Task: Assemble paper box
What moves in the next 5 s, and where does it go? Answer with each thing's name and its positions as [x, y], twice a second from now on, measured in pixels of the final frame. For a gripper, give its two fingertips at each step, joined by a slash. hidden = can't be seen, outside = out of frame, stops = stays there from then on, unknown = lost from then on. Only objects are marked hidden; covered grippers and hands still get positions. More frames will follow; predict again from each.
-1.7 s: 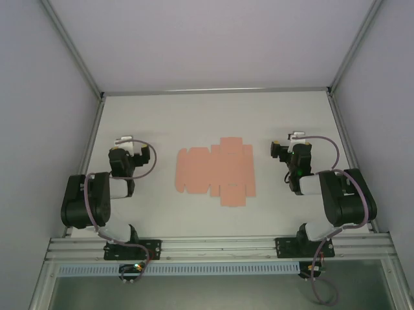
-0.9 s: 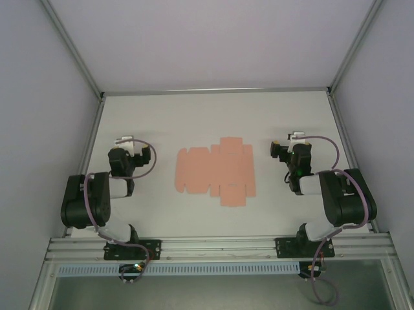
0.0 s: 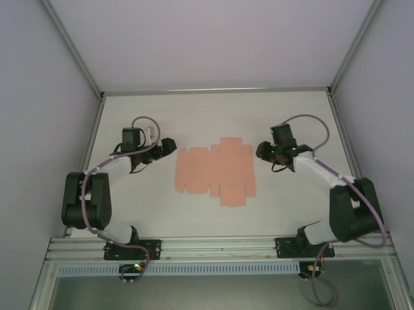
salmon paper box blank: [217, 170] [216, 170] [215, 169] [215, 166] [215, 162] [213, 161] [213, 153] [218, 142] [217, 139] [216, 153] [221, 165]
robot's left gripper: [159, 150]/[175, 143] [169, 162]/[184, 153] [174, 165]/[189, 157] [176, 165]/[190, 156] [182, 149]/[193, 144] [186, 150]/[189, 149] [189, 147]/[190, 147] [188, 137]/[188, 137] [185, 138]/[185, 138] [188, 151]/[190, 151] [172, 173]/[191, 169]
robot's right gripper: [260, 149]/[267, 151] [250, 164]/[251, 164] [249, 163]/[250, 163] [248, 160]/[248, 161] [247, 159]/[248, 159] [244, 160]/[244, 160] [250, 160]/[258, 165] [253, 142]/[258, 145] [255, 138]/[255, 138] [235, 144]/[235, 144] [233, 148]/[233, 148]

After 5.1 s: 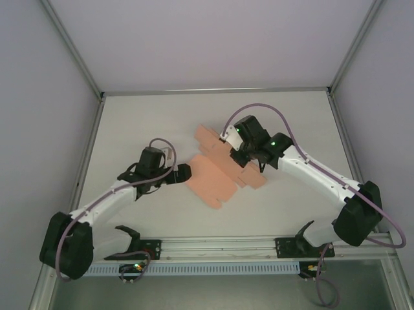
salmon paper box blank: [223, 167] [224, 183] [222, 176] [221, 172] [219, 171] [201, 166] [201, 165] [204, 166] [206, 168] [209, 170] [208, 171]
robot's left gripper: [170, 172]/[189, 169] [166, 154]/[184, 151] [183, 136]/[194, 134] [201, 145]/[208, 144] [204, 141]/[209, 139] [207, 132]/[210, 130] [185, 138]/[199, 138] [167, 154]/[182, 157] [183, 154]/[186, 156] [183, 158]/[187, 160] [190, 158]/[194, 161]
robot's right gripper: [233, 148]/[233, 148] [223, 153]/[223, 153] [220, 146]/[220, 146] [220, 143]/[220, 143] [220, 142]/[220, 142] [219, 141]/[219, 141] [220, 139]/[220, 139] [224, 141]/[224, 141] [223, 143]/[223, 143] stops

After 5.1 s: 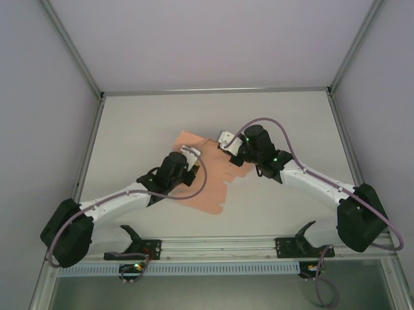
robot's left gripper: [192, 159]/[197, 162] [188, 154]/[200, 160] [174, 155]/[191, 164] [184, 161]/[190, 163] [187, 161]/[195, 164] [185, 159]/[194, 164] [190, 159]/[195, 161] [194, 163]/[201, 164] [181, 161]/[193, 162] [204, 169]/[204, 169] [209, 162]/[209, 162]
robot's right gripper: [222, 144]/[222, 144] [223, 144]/[223, 144] [220, 146]/[220, 146] [219, 144]/[219, 144] [218, 144]/[218, 143] [216, 147]/[216, 147] [214, 148]/[214, 148] [212, 149]/[212, 149] [213, 146]/[213, 146] [215, 146]/[215, 146] [216, 148]/[216, 148]

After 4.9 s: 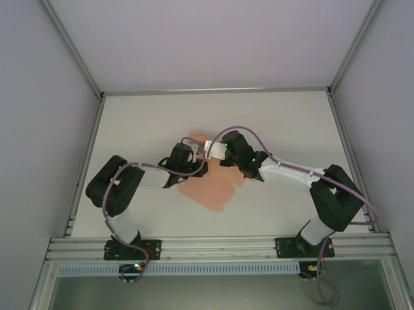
salmon paper box blank: [213, 173] [210, 184] [215, 182] [216, 184] [217, 183] [216, 179] [215, 182] [211, 177] [211, 172] [210, 168] [211, 167]
robot's left gripper: [208, 164]/[208, 164] [196, 158]/[203, 158] [153, 152]/[173, 151] [175, 146]/[184, 151] [184, 154]/[185, 155] [185, 155]/[185, 155] [186, 153]/[186, 153] [182, 149]/[182, 149] [169, 147]/[182, 152] [158, 160]/[169, 158] [175, 160]/[183, 159]
robot's right gripper: [218, 146]/[218, 146] [214, 152]/[214, 152] [212, 151]/[212, 151] [211, 156]/[211, 156] [213, 156]/[213, 151] [225, 154]/[226, 140] [226, 150]/[227, 139] [222, 148]/[222, 147] [220, 143]/[220, 143] stops

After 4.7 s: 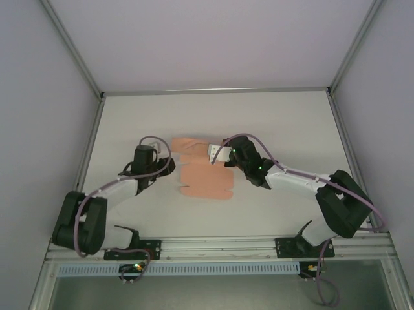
robot's left gripper: [164, 162]/[172, 160] [182, 157]/[189, 157] [190, 162]/[194, 162] [190, 162]/[194, 162] [186, 163]/[192, 162] [177, 166]/[186, 166] [178, 167]/[187, 167] [188, 162]/[194, 162] [202, 157]/[208, 158] [207, 159]/[213, 160] [152, 138]/[174, 135]

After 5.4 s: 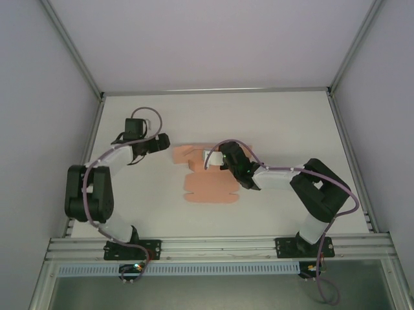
salmon paper box blank: [213, 171] [216, 172] [217, 174] [217, 175] [217, 173] [217, 172] [216, 171] [215, 170] [215, 170] [215, 169] [207, 162]
robot's left gripper: [146, 144]/[165, 139] [180, 154]/[190, 154] [191, 161]/[199, 165] [195, 161]/[203, 166] [197, 157]/[205, 162] [199, 153]/[200, 154] [196, 152]/[197, 152] [187, 152]/[197, 153] [187, 149]/[198, 150] [195, 147]/[196, 147] [189, 142]/[190, 142]
robot's right gripper: [219, 145]/[219, 145] [219, 145]/[219, 144] [219, 149]/[219, 149] [220, 152]/[220, 152] [221, 151]/[221, 150] [223, 149]/[223, 148] [221, 147]/[221, 147] [220, 148]/[220, 148] [219, 148]/[219, 148] [219, 150]/[219, 146] [225, 150]/[242, 131]

